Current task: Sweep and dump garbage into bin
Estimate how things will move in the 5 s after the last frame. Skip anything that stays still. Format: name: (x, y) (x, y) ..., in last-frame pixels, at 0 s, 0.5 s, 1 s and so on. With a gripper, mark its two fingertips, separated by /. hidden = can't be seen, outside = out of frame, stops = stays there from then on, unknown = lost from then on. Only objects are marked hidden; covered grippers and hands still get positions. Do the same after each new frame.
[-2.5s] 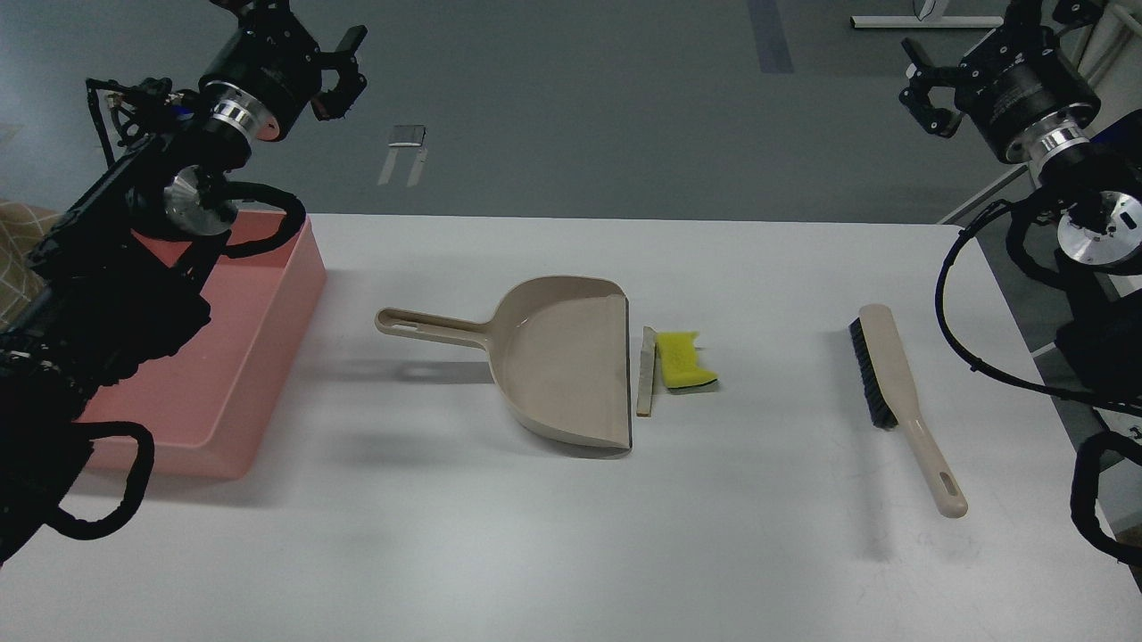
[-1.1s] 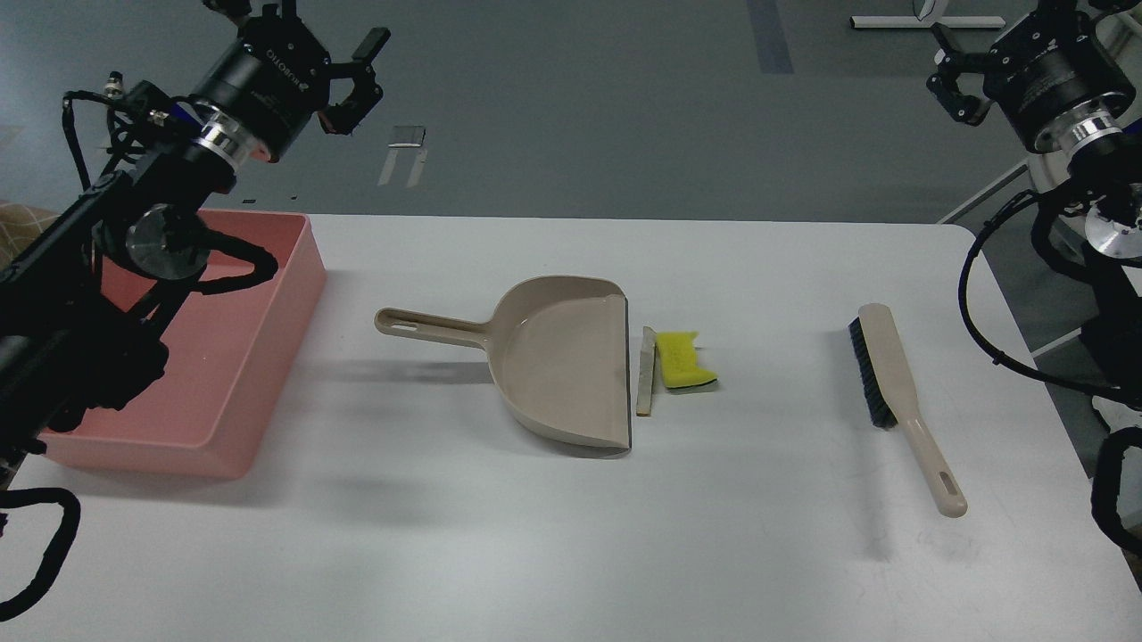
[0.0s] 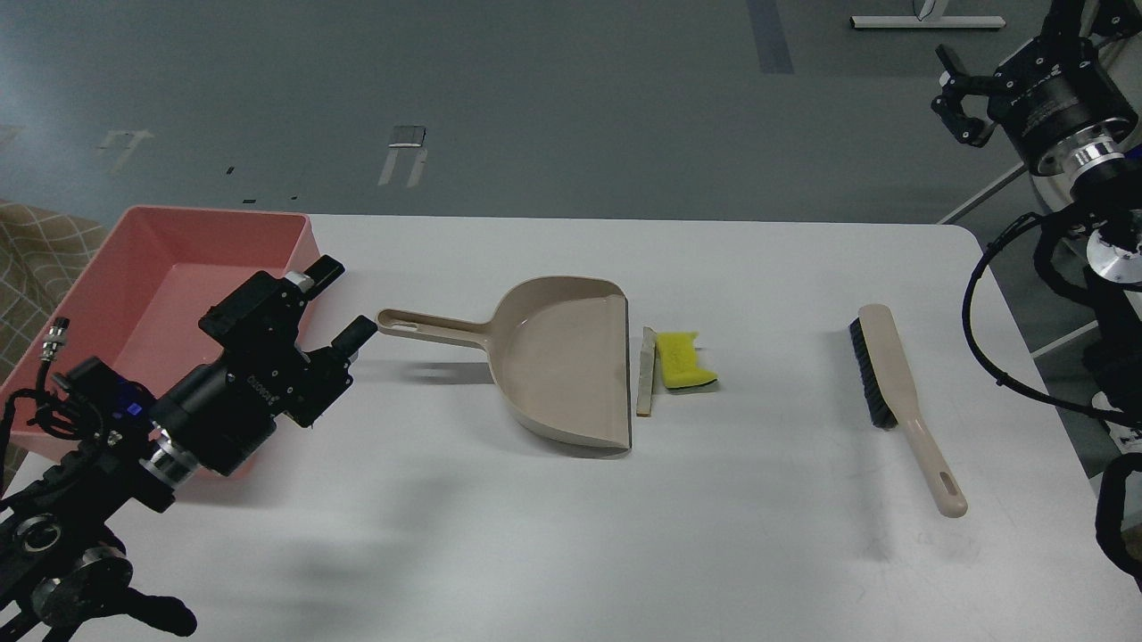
robot's left gripper: (333, 263)/(368, 319) (407, 312)/(409, 359) (400, 337)/(401, 395) (398, 309)/(404, 369) (402, 291)/(406, 338) (416, 294)/(419, 332) (419, 289)/(421, 324) (416, 289)/(419, 328) (422, 286)/(426, 328) (423, 276)/(425, 309) (436, 288)/(437, 318)
robot's right gripper: outside/(949, 40) outside/(950, 54) outside/(952, 56) outside/(952, 59) outside/(951, 60) outside/(950, 70) stops

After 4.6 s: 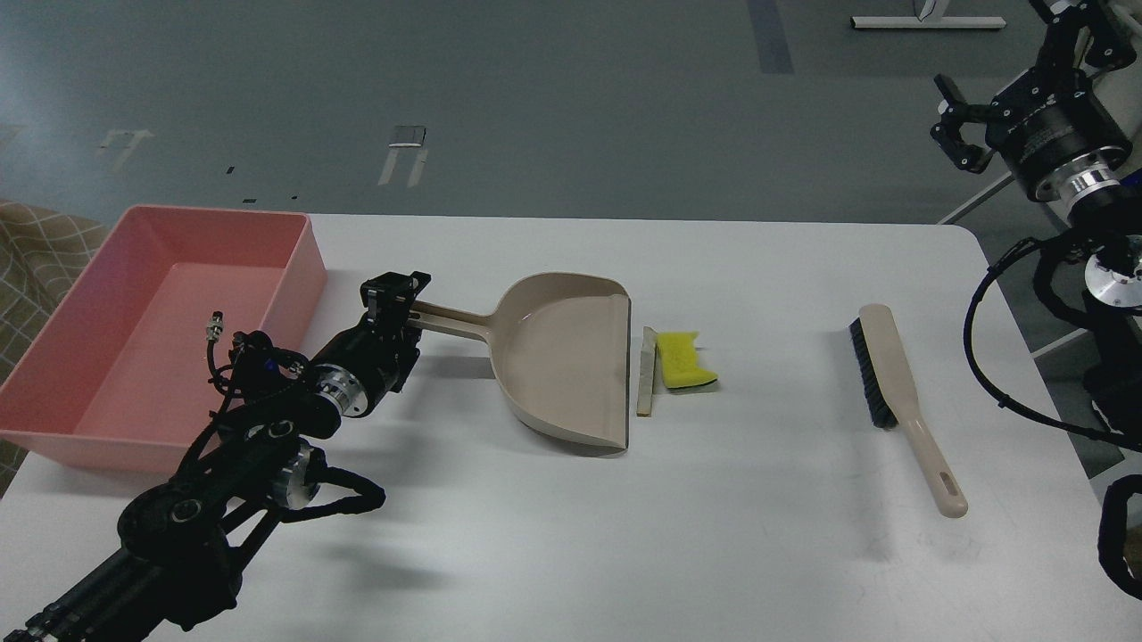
beige dustpan: (544, 351) (544, 353) (544, 353) (559, 326) (560, 312) (520, 300) (529, 332) (537, 367) stops
robot's left gripper: (423, 277)/(427, 309) (436, 289)/(437, 318) (439, 296)/(439, 316) (443, 300)/(443, 314) (444, 280)/(445, 294) (399, 258)/(398, 270) (423, 268)/(420, 277) (437, 289)/(433, 296) stops
robot's right gripper: outside/(947, 71) outside/(947, 74) (1035, 2)/(948, 77) (1035, 4)/(948, 79) (1044, 10)/(956, 84) (1084, 15)/(1002, 98) (1134, 5)/(1108, 94) (1019, 110)/(1068, 146) (937, 217)/(987, 242) (918, 338)/(982, 355) (934, 367)/(997, 379)

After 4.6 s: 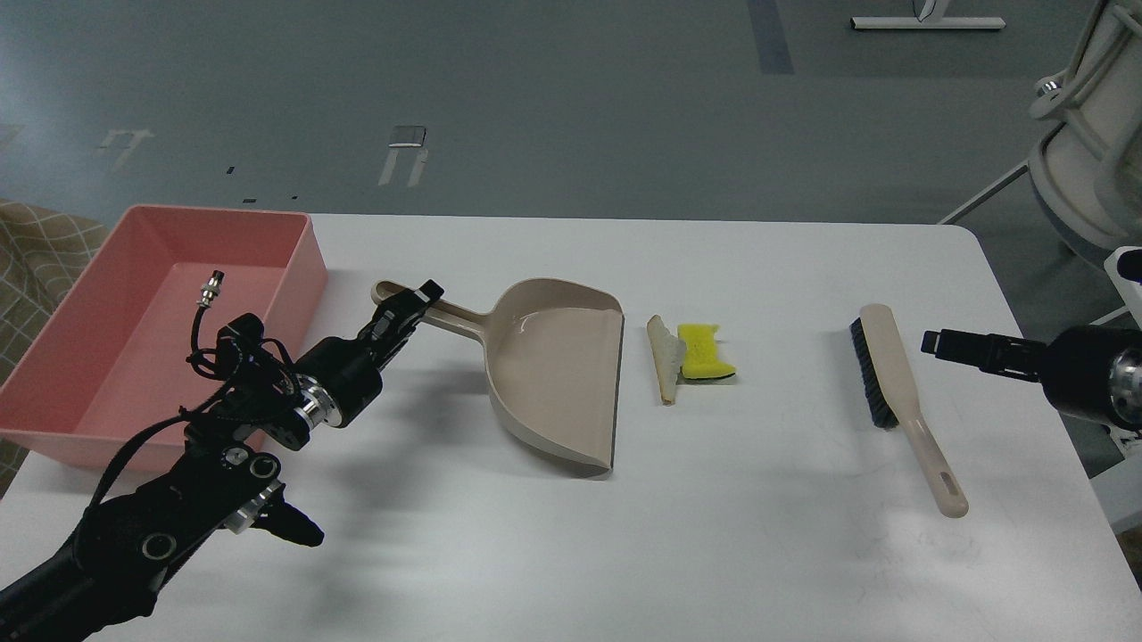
beige hand brush: (901, 396) (901, 396) (901, 396) (901, 396) (901, 396) (901, 396) (901, 396) (902, 395) (887, 382) (844, 371) (804, 370)
robot's right gripper: (925, 344)/(986, 359) (929, 373)/(993, 385) (933, 419)/(989, 434) (898, 438)/(948, 452) (898, 443)/(939, 455) (899, 445)/(929, 453) (897, 451)/(926, 460) (915, 458)/(917, 459) (896, 444)/(896, 444) (853, 433)/(853, 433) (810, 427)/(810, 427)

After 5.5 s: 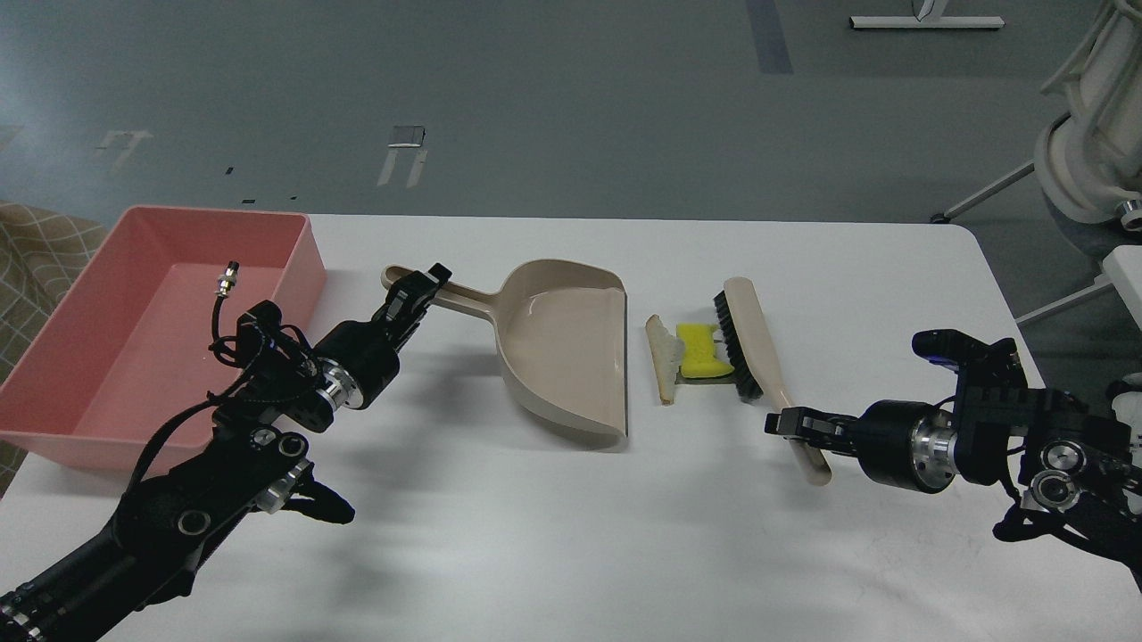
beige dustpan: (544, 341) (548, 342) (550, 345) (553, 344) (551, 332) (547, 316) (552, 299) (565, 279) (567, 244) (560, 201) (557, 199)
beige hand brush: (765, 369) (740, 380) (697, 380) (625, 375) (734, 338) (825, 318) (841, 328) (846, 334) (874, 348) (916, 374) (917, 394)
yellow sponge: (703, 353) (680, 350) (643, 346) (578, 341) (599, 325) (614, 302) (618, 279) (635, 256) (627, 219) (593, 176) (583, 178)
triangular bread slice: (664, 358) (642, 360) (607, 357) (545, 352) (543, 341) (543, 326) (547, 308) (564, 289) (567, 260) (557, 224) (551, 222)
robot's left gripper: (443, 276)/(440, 281) (448, 278)/(446, 284) (457, 281)/(454, 287) (453, 279)/(451, 285) (451, 278)/(449, 284) (438, 269)/(436, 275) (431, 250)/(431, 257) (442, 237)/(442, 244) (434, 203)/(436, 210) (418, 195)/(422, 203) (410, 193)/(414, 201)
robot's right gripper: (776, 429)/(776, 429) (748, 450)/(748, 450) (704, 439)/(704, 439) (631, 445)/(631, 445) (709, 398)/(709, 398) (839, 376)/(839, 376) (854, 402)/(854, 402) (827, 399)/(827, 399) (893, 413)/(893, 413) (922, 440)/(922, 440) (918, 477)/(918, 477)

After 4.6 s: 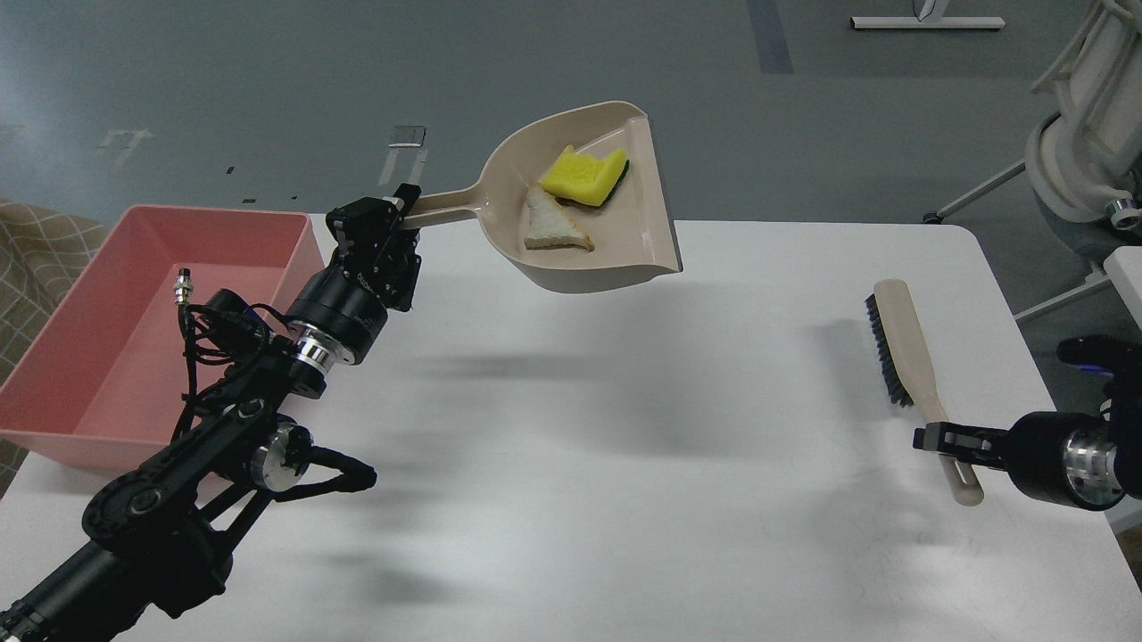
beige dustpan: (559, 198) (557, 199) (555, 200) (554, 200) (549, 198) (543, 195) (535, 192) (481, 174) (427, 157) (317, 156) (217, 178)
beige hand brush: (917, 378) (917, 400) stops
yellow sponge: (585, 177) (582, 178) (582, 178) (580, 178) (575, 177) (568, 175) (559, 172) (507, 156) (456, 142) (350, 146) (251, 170)
triangular bread slice: (553, 221) (550, 223) (550, 223) (548, 223) (542, 221) (534, 218) (523, 215) (470, 201) (418, 186) (314, 190) (218, 214)
robot's left gripper: (416, 194)/(420, 202) (412, 194)/(416, 202) (413, 195)/(417, 203) (412, 194)/(416, 202) (410, 194)/(414, 202) (411, 193)/(414, 201) (384, 183)/(388, 191) (336, 163)/(341, 171) (273, 155)/(279, 164) (176, 162)/(183, 171) (39, 198)/(49, 207)
robot's right gripper: (923, 445)/(923, 445) (921, 475)/(921, 475) (920, 471)/(928, 473) (913, 464)/(934, 470) (903, 459)/(948, 472) (925, 382)/(994, 406) (980, 164)/(1014, 220) (939, 138)/(923, 213) (884, 113)/(842, 186) (888, 125)/(845, 196) (901, 110)/(850, 180)

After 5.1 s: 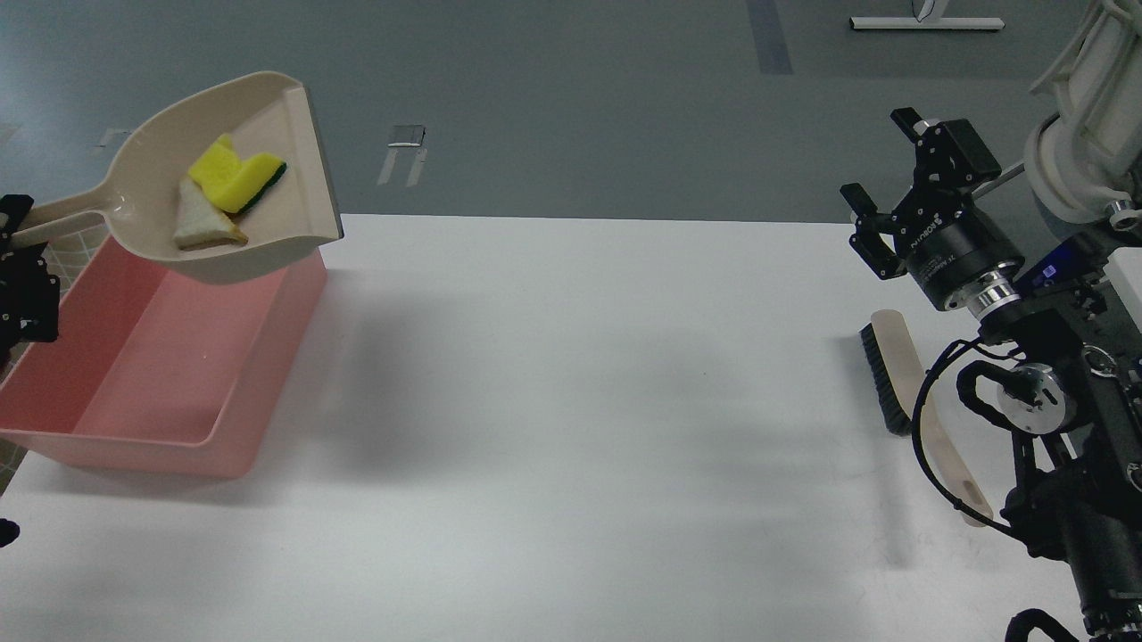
beige dustpan: (203, 184) (122, 234) (63, 253) (52, 264) (42, 276) (53, 220) (95, 119) (365, 242) (523, 300) (523, 337) (565, 347)
yellow sponge: (237, 175) (158, 227) (97, 244) (155, 283) (213, 322) (241, 360) stops
triangular bread slice: (205, 219) (123, 269) (52, 281) (71, 291) (89, 301) (191, 337) (235, 358) stops
robot's left gripper: (26, 207)/(37, 216) outside outside outside outside outside outside (255, 140)/(254, 148) (419, 208)/(416, 215) (416, 271)/(413, 278) (464, 291)/(461, 298)
robot's right gripper: (901, 111)/(850, 180) (909, 109)/(857, 179) (913, 107)/(860, 176) (916, 109)/(863, 178) (926, 108)/(871, 176) (934, 128)/(879, 194) (957, 102)/(889, 168) (973, 96)/(903, 162) (980, 74)/(909, 142) stops

